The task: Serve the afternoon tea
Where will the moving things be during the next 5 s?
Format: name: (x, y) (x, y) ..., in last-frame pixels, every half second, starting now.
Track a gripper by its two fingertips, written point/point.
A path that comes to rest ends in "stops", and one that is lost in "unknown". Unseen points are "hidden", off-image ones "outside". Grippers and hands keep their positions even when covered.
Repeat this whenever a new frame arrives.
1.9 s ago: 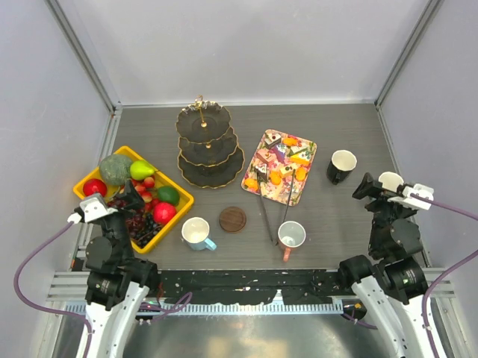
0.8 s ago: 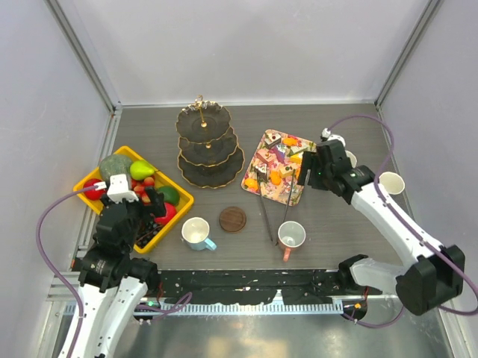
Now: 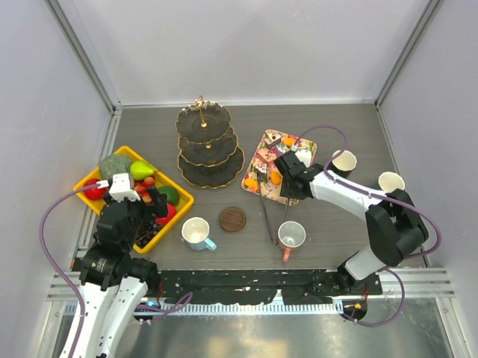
metal tongs: (275, 203) (275, 202) (274, 194) (270, 179) (264, 186) (262, 188) (261, 188) (255, 182) (255, 178) (253, 178) (252, 182)
robot's left gripper: (137, 197)/(164, 194) (137, 198)/(165, 194) (150, 195)/(176, 193) (202, 179)/(219, 183) (232, 176)/(248, 179) (242, 171)/(252, 172) (245, 170)/(250, 170) (237, 165)/(241, 164) (235, 162)/(238, 159) (237, 163)/(239, 160) (235, 168)/(242, 160)
robot's right gripper: (287, 194)/(294, 195) (290, 193)/(291, 194) (290, 183)/(291, 184) (283, 167)/(285, 168) (276, 172)/(277, 172) (274, 173)/(275, 173) (270, 172)/(274, 172) (261, 176)/(283, 172) (244, 195)/(267, 184) (242, 195)/(263, 183) (248, 192)/(256, 187)

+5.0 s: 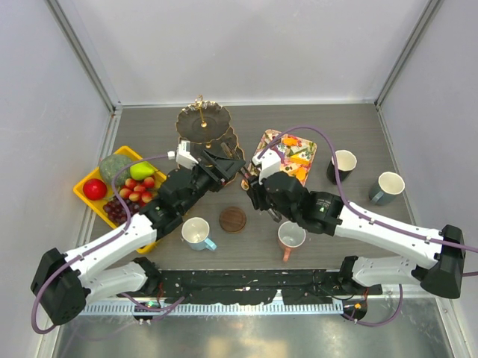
metal tongs: (252, 183) (252, 183) (250, 185) (248, 186) (244, 189) (243, 191) (247, 190) (269, 186) (289, 182) (289, 181) (280, 185)
robot's left gripper: (235, 169)/(242, 160) (220, 167)/(231, 154) (221, 161)/(232, 148) (223, 158)/(228, 151) (219, 158)/(224, 151) (218, 162)/(223, 154) (210, 164)/(220, 151) (160, 159)/(181, 150) (119, 159)/(153, 158) (121, 177)/(153, 176) (112, 179)/(145, 175)
robot's right gripper: (248, 191)/(256, 187) (248, 192)/(255, 188) (245, 196)/(251, 192) (245, 198)/(251, 193) (239, 196)/(248, 189) (241, 199)/(247, 193) (244, 199)/(249, 195) (264, 195)/(272, 189) (286, 190)/(297, 184) (292, 197)/(304, 190) (280, 199)/(291, 193)

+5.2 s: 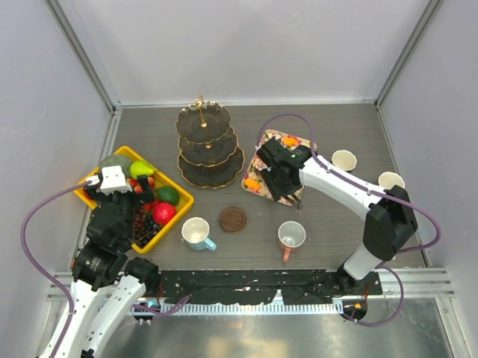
metal tongs: (277, 186) (275, 186) (274, 186) (270, 182) (259, 176) (248, 170) (235, 169) (231, 169) (231, 169) (242, 171) (270, 171)
green layered cake slice: (261, 173) (260, 173) (259, 172) (254, 168) (242, 161) (232, 155) hidden hidden hidden hidden hidden
robot's right gripper: (278, 199)/(289, 193) (277, 199)/(287, 194) (277, 197)/(285, 193) (280, 192)/(287, 188) (267, 183)/(273, 180) (249, 181)/(255, 177) (238, 177)/(243, 173) (235, 177)/(241, 174) (234, 179)/(242, 173) (240, 177)/(249, 171) (264, 183)/(274, 177)

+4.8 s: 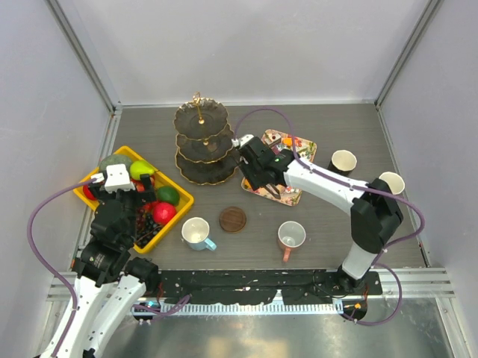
metal tongs: (255, 175) (292, 166) (293, 167) (293, 168) (282, 171) (261, 179) (240, 185) (227, 181) (222, 180) stops
purple cake slice: hidden hidden hidden (279, 152) (265, 156) (240, 163) (215, 169) (205, 165) stops
robot's right gripper: (254, 183)/(264, 177) (289, 175)/(300, 171) (292, 180)/(303, 176) (292, 180)/(300, 177) (293, 174)/(300, 171) (265, 189)/(271, 185) (244, 195)/(250, 190) (227, 189)/(233, 185) (223, 186)/(228, 182) stops

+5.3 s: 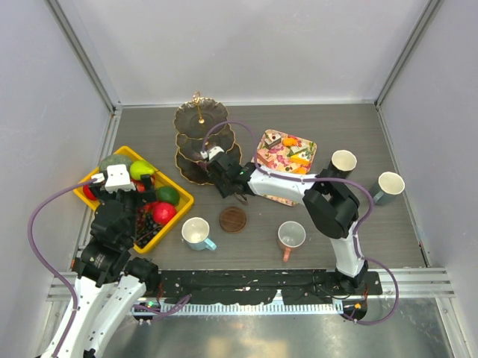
metal tongs: (222, 182) (239, 185) (274, 186) (290, 191) (303, 197) (306, 198) (308, 198) (310, 196) (307, 192) (304, 192) (302, 192)
robot's right gripper: (223, 190)/(231, 184) (237, 191)/(247, 184) (271, 195)/(283, 189) (305, 208)/(318, 206) (299, 214)/(313, 212) (295, 212)/(308, 209) (304, 215)/(318, 212) (306, 213)/(321, 210) (302, 209)/(318, 207) (298, 208)/(314, 206) (297, 208)/(313, 205)

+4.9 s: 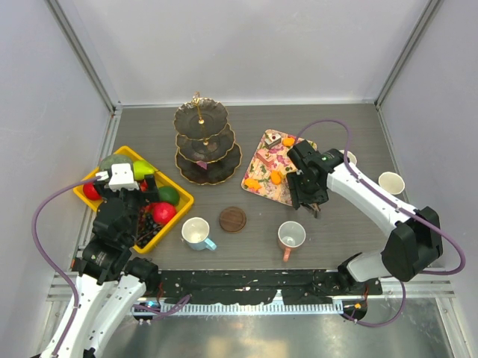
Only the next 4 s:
metal tongs: (302, 192) (301, 193) (303, 192) (279, 182) (248, 178) (235, 179) (230, 180) stops
cream layered cake slice: (288, 171) (288, 171) (290, 177) (260, 170) (226, 167) (214, 168) (210, 167) stops
robot's right gripper: (297, 208)/(313, 205) (298, 208)/(311, 206) (300, 203)/(311, 201) (283, 191)/(293, 188) (240, 189)/(250, 186) (228, 185)/(237, 182) (226, 186)/(235, 182) stops

